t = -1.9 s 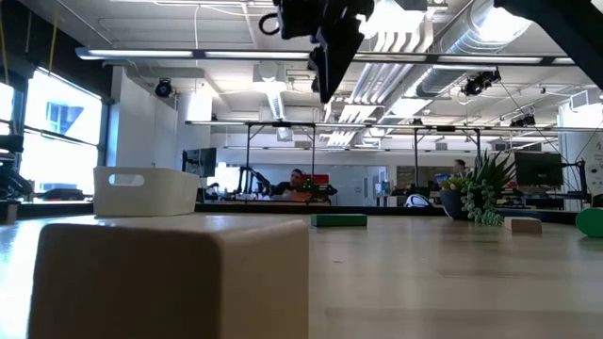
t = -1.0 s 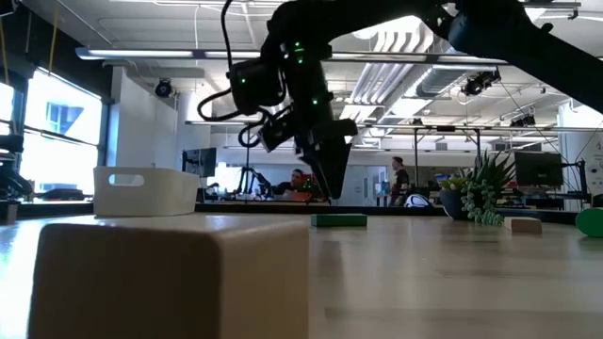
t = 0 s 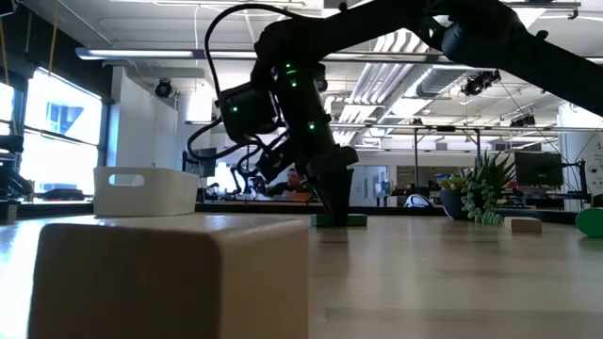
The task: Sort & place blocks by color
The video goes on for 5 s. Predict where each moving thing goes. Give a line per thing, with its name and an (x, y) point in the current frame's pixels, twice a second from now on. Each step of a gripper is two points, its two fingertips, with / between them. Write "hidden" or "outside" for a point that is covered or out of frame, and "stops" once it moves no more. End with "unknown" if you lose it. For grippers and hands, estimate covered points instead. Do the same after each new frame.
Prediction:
green rectangular block: (339, 220) (335, 215) (314, 154) (267, 75) (240, 29) (238, 10) (245, 2) hidden hidden hidden hidden
robot's left gripper: (24, 1)/outside (24, 1)/outside outside (108, 16)/outside outside (189, 7)/outside outside outside outside outside outside
robot's right gripper: (343, 223)/(338, 219) (339, 215)/(337, 215) (314, 155)/(313, 157) (265, 70)/(265, 75) (238, 25)/(238, 31) (236, 8)/(237, 12) outside outside outside outside outside

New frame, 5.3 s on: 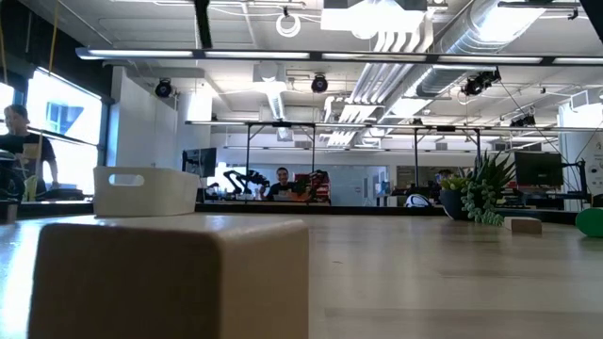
green rectangular block: (203, 18) (182, 81) (162, 119) (143, 147) hidden hidden hidden hidden hidden hidden hidden
robot's left gripper: (207, 3)/(207, 3) (190, 67)/(193, 69) (166, 111)/(169, 113) (152, 136)/(157, 138) (149, 142)/(157, 146) (157, 120)/(165, 119) (158, 94)/(162, 86) (157, 91)/(159, 83) (158, 91)/(160, 83) stops
robot's right gripper: outside outside outside/(266, 3) (302, 19)/(307, 29) (331, 19)/(339, 25) (328, 14)/(338, 18) (391, 96)/(398, 88) (453, 114)/(474, 107) (510, 155)/(541, 147) (505, 194)/(539, 192) (499, 213)/(534, 215)

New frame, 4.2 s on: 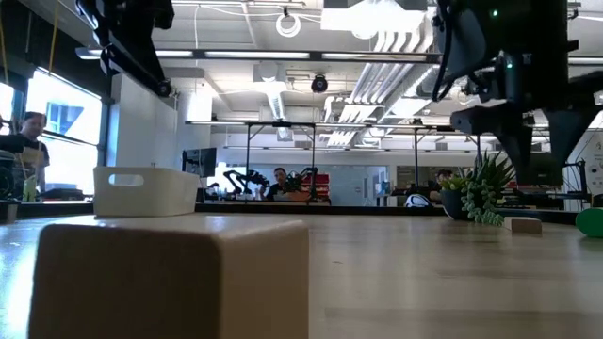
natural wooden block: (523, 225) (524, 225) (524, 225) (523, 225) (480, 213) (394, 166) (325, 95) (305, 32) (297, 6) stops
robot's left gripper: (161, 90)/(163, 82) (162, 89)/(164, 81) (162, 89)/(165, 82) (163, 89)/(166, 81) (163, 89)/(166, 81) (174, 83)/(177, 75) (188, 73)/(191, 59) (222, 26)/outside (261, 0)/outside (291, 5)/outside (300, 2)/outside
robot's right gripper: (523, 174)/(556, 165) (498, 204)/(533, 206) (500, 214)/(537, 216) (494, 228)/(530, 230) (494, 229)/(509, 229) (361, 161)/(370, 169) (315, 95)/(319, 107) (294, 14)/(295, 29) outside outside outside

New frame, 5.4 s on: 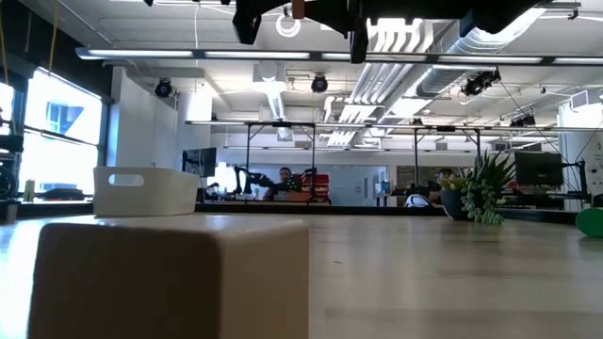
natural wooden block: (298, 4) (295, 12) (224, 29) (154, 46) (97, 59) hidden hidden hidden hidden hidden hidden
robot's left gripper: outside (298, 0)/outside (275, 45)/(274, 33) (216, 70)/(211, 58) (120, 69)/(110, 53) outside outside outside outside outside (33, 93)/outside
robot's right gripper: outside outside/(295, 11) (295, 37)/(303, 68) (324, 105)/(336, 131) (338, 121)/(353, 147) (342, 119)/(357, 148) (363, 114)/(375, 147) (388, 135)/(400, 163) (402, 144)/(410, 168) (455, 106)/(448, 117) (539, 122)/(505, 124)

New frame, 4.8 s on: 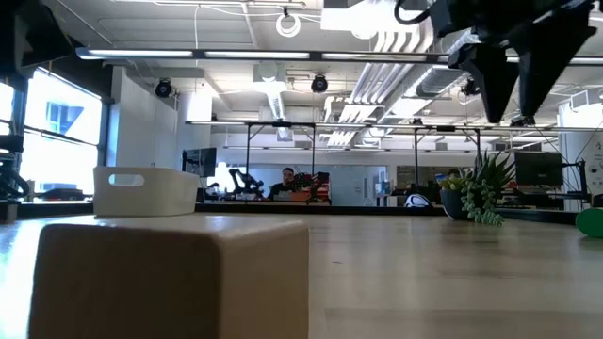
green cylinder block: (594, 222) (594, 222) (594, 222) (594, 222) (596, 222) (598, 222) (590, 211) (577, 191) (539, 163) (450, 97) hidden
robot's left gripper: (29, 92)/outside (34, 93)/outside (39, 93)/outside (50, 92)/(1, 55) (51, 92)/outside (67, 95)/(24, 63) (75, 97)/(37, 66) (76, 97)/(38, 65) (133, 99)/(114, 74) (214, 40)/(204, 2) outside
robot's right gripper: (521, 118)/(492, 124) (582, 146)/(537, 146) outside/(578, 182) outside/(566, 202) outside/(583, 227) outside outside/(594, 220) outside/(596, 198) (549, 167)/(535, 165) (438, 104)/(433, 107) outside

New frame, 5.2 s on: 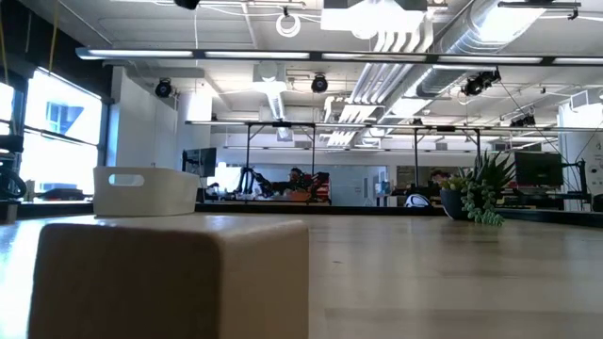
green cylinder block: hidden hidden hidden hidden hidden hidden hidden (242, 79) (220, 102) (191, 131) (169, 154)
robot's left gripper: outside outside outside outside outside outside outside (247, 81)/(252, 78) (213, 132)/(219, 133) (169, 149)/(175, 153) (152, 157)/(161, 161)

